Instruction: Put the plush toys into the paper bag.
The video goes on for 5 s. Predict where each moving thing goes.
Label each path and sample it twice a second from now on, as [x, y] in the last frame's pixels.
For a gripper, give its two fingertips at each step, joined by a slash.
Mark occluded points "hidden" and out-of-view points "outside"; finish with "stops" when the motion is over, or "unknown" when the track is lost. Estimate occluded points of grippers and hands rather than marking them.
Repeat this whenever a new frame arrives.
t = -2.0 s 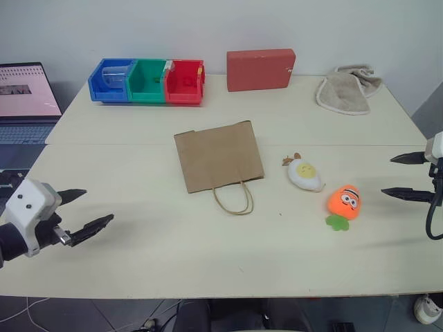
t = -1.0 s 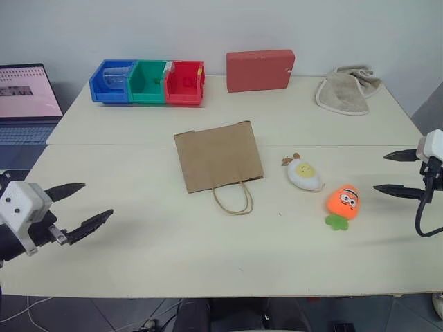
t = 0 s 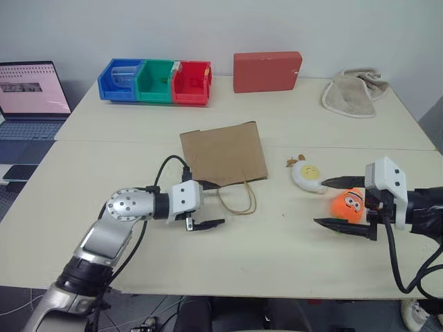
brown paper bag: [224, 156] [224, 156] [225, 157] [228, 159] [229, 158] [224, 146] [225, 153] stops
fried egg plush toy: [307, 175] [307, 175] [307, 175] [307, 175] [307, 175] [307, 175] [307, 175] [307, 175] [307, 175] [302, 174] [277, 179]
left gripper: [221, 186]/[225, 221] [228, 185]/[231, 206] [235, 185]/[236, 191] [240, 178]/[241, 182] [237, 156]/[237, 159] [219, 73]/[219, 77] [225, 119]/[225, 122] [229, 131]/[230, 134] [233, 140]/[234, 144] stops
right gripper: [320, 183]/[314, 220] [308, 189]/[301, 220] [295, 195]/[289, 221] [249, 187]/[248, 191] [233, 176]/[232, 180] [237, 180]/[234, 183] [237, 176]/[234, 179] [251, 162]/[247, 169] [313, 167]/[300, 192] [311, 177]/[306, 186] [295, 181]/[296, 189]

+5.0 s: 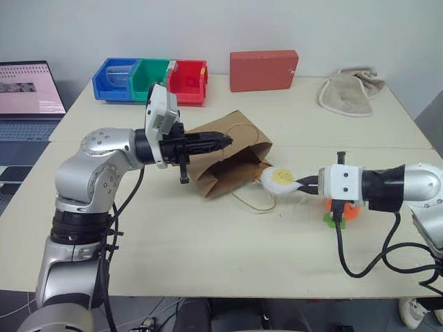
fried egg plush toy: [277, 179] [234, 169] [219, 165] stops
orange carrot plush toy: [343, 206] [346, 207] [346, 207] [346, 207] [344, 207] [341, 201] [309, 189] [256, 171] [248, 166] [242, 165] [242, 165]
left gripper: [231, 138]/[232, 142] [232, 135]/[233, 139] [233, 134]/[234, 138] [230, 127]/[230, 131] [232, 135]/[233, 138] [232, 134]/[233, 138] [230, 131]/[231, 134] [229, 126]/[229, 129] stops
right gripper: [295, 181]/[296, 189] [246, 169]/[246, 176] [224, 165]/[222, 170] [239, 150]/[233, 187] [341, 187]/[337, 222] [338, 191]/[338, 214] [310, 182]/[311, 195] [260, 164]/[257, 179] [246, 151]/[240, 175] [237, 140]/[228, 174] [253, 159]/[243, 187]

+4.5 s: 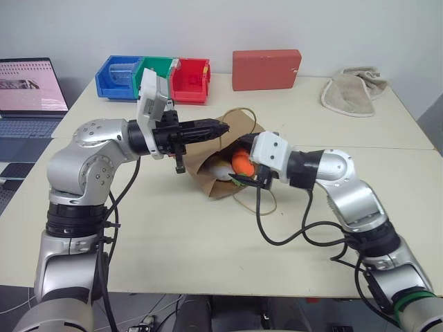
brown paper bag: [227, 154] [227, 154] [227, 154] [229, 153] [234, 150] [239, 147] [241, 145] [241, 145] [241, 145] [242, 146] [245, 147]
fried egg plush toy: [219, 168] [219, 168] [219, 169] [221, 166] [227, 159] [233, 152] hidden hidden hidden hidden hidden
orange carrot plush toy: [242, 165] [242, 165] [242, 166] [243, 163] [248, 155] [253, 146] [250, 145] hidden hidden hidden hidden
left gripper: [228, 125]/[229, 129] [228, 125]/[229, 129] [228, 126]/[229, 129] [228, 119]/[229, 123] [227, 103]/[228, 106] [227, 86]/[227, 89] [213, 93]/[220, 102] [189, 123]/[203, 140] [199, 134]/[212, 152] [211, 137]/[229, 156] [218, 141]/[228, 150]
right gripper: [237, 140]/[228, 174] [253, 159]/[243, 187] [270, 178]/[257, 200] [274, 178]/[265, 192] [280, 156]/[274, 165] [286, 133]/[283, 138] [296, 122]/[288, 134] [306, 123]/[295, 153] [300, 132]/[291, 167] [291, 145]/[283, 182] [286, 147]/[277, 186]

